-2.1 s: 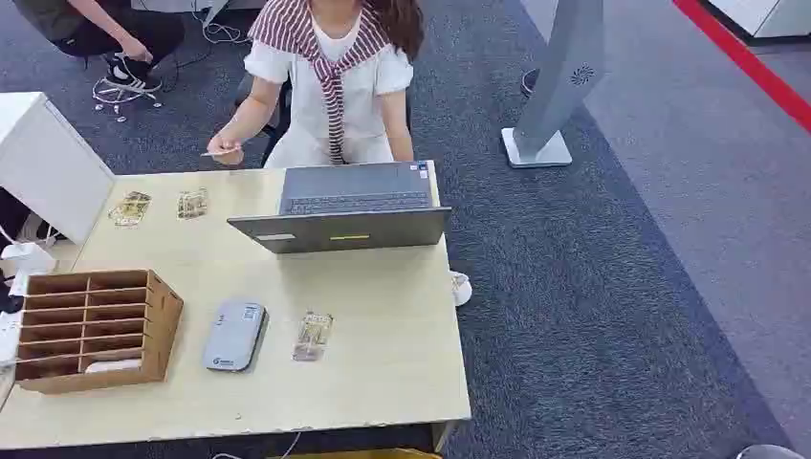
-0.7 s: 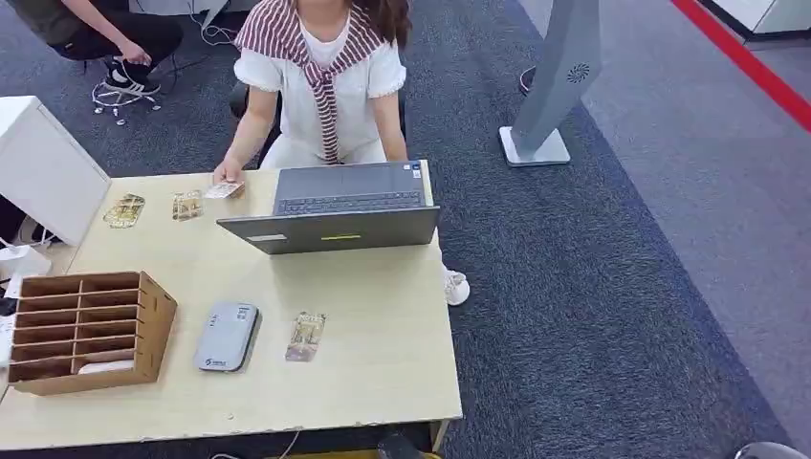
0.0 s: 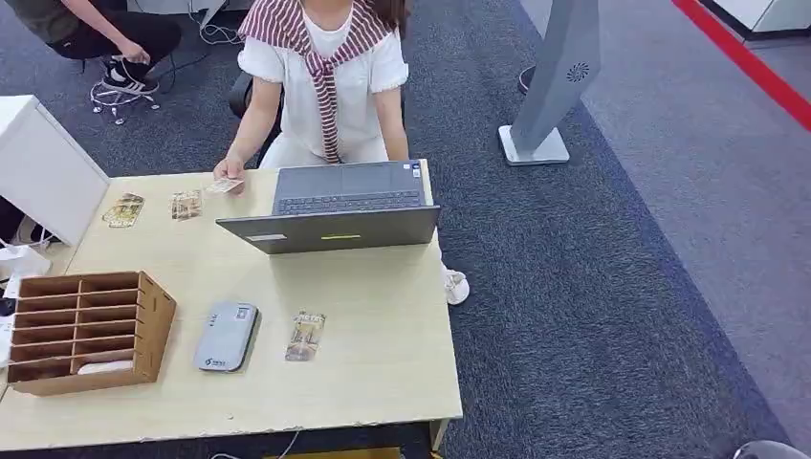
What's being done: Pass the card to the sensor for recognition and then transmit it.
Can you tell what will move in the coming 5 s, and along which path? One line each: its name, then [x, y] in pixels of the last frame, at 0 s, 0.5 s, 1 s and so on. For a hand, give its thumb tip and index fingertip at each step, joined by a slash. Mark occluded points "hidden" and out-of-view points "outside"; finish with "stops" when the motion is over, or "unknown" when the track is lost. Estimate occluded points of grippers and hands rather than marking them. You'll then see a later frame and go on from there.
illustrated card: [224, 185] [224, 185] [223, 185] [205, 181] [133, 199] [82, 254] [56, 267] [52, 257] [51, 248] [55, 247] [125, 240]
robot hand: outside outside outside [34, 405]/[0, 372] [43, 362]/[0, 312] [41, 329]/[0, 268] [58, 284]/[2, 222] [51, 271]/[12, 204] [46, 259]/[32, 230] [50, 255]/[44, 240] [131, 249]/[129, 236]
human hand: [231, 177]/[217, 181] [231, 177]/[217, 181] [230, 177]/[216, 181] [211, 174]/[200, 179] [139, 186]/[136, 194] [88, 233]/[99, 239] [63, 247]/[77, 251] [57, 244]/[71, 249] [57, 242]/[68, 249] [134, 207]/[138, 216] [180, 196]/[174, 199]

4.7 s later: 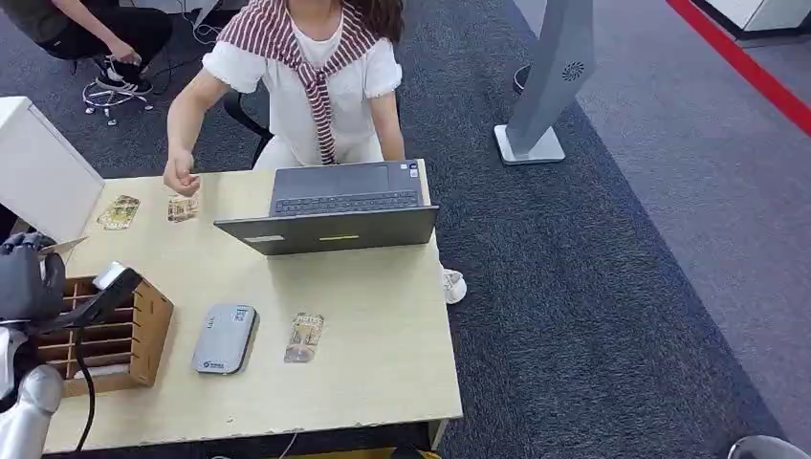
illustrated card: [58, 249] [170, 235] [192, 247] [214, 260] [220, 291] [224, 326] [207, 336] [195, 337] [196, 338] [171, 305] [116, 220]
robot hand: [53, 256]/[47, 241] [182, 243]/[184, 232] [196, 254]/[199, 242] [210, 264]/[214, 253] [216, 295]/[219, 284] [221, 331]/[222, 321] [206, 341]/[206, 329] [194, 342]/[193, 330] [195, 343]/[195, 332] [178, 311]/[178, 300] [116, 227]/[115, 215]
human hand: [185, 184]/[185, 194] [177, 204]/[166, 203] [176, 202]/[166, 204] [174, 200]/[166, 205] [174, 199]/[166, 205] [174, 198]/[167, 205] [174, 198]/[167, 205] [170, 192]/[163, 202] [171, 205]/[176, 222] [179, 233]/[193, 258] [128, 198]/[132, 219]

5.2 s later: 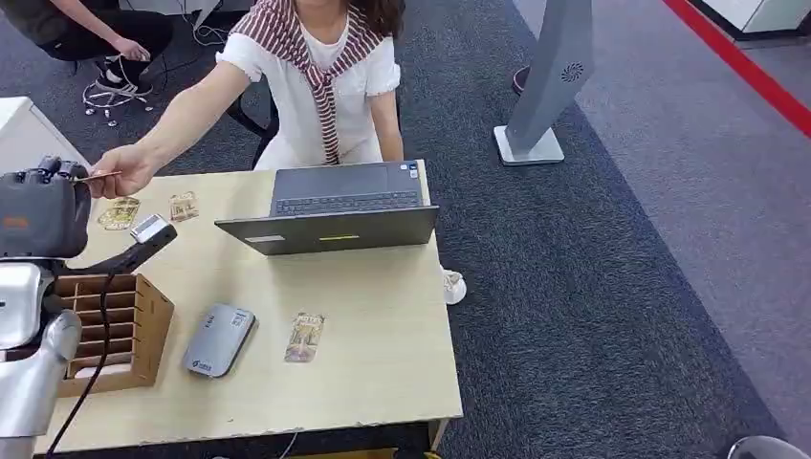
illustrated card: [90, 179] [82, 178] [89, 222] [65, 317] [84, 360] [92, 382] stops
robot hand: [82, 185]/[81, 172] [68, 186]/[56, 138] [85, 229]/[56, 146] [126, 338]/[104, 277] [123, 368]/[104, 310] [122, 385]/[106, 325] [116, 415]/[104, 339] [112, 435]/[104, 350] [95, 428]/[79, 347] [83, 428]/[62, 350] [79, 428]/[59, 349]
human hand: [94, 172]/[91, 188] [79, 169]/[70, 179] [81, 204]/[68, 211] [63, 298]/[41, 298] [74, 342]/[53, 344] [178, 249]/[166, 253] [254, 176]/[249, 182] [264, 175]/[258, 184] stops

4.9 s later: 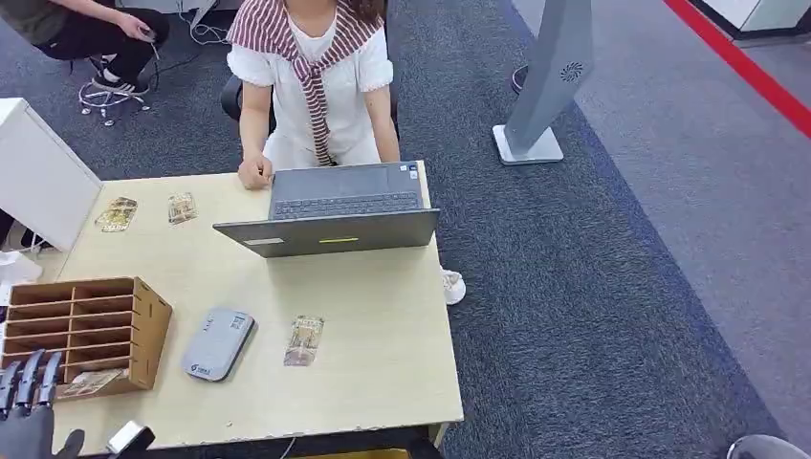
illustrated card: [91, 383] [91, 383] [91, 383] [91, 383] [91, 383] [93, 383] [96, 384] [99, 385] [100, 363] [113, 339] [59, 225]
robot hand: [79, 432]/[58, 354] [81, 408]/[61, 332] [82, 402]/[62, 325] [82, 402]/[61, 326] [96, 406]/[77, 330] [101, 407]/[84, 332] [97, 397]/[87, 356] [95, 391]/[91, 373] [98, 369]/[93, 356] [104, 353]/[105, 341] [55, 234]/[55, 220]
human hand: [266, 175]/[261, 183] [267, 175]/[262, 183] [267, 175]/[262, 183] [267, 175]/[262, 183] [267, 175]/[262, 183] [267, 175]/[262, 183] [267, 175]/[262, 183] [267, 175]/[262, 183] [266, 175]/[261, 183] [132, 179]/[142, 229] [69, 175]/[77, 201]

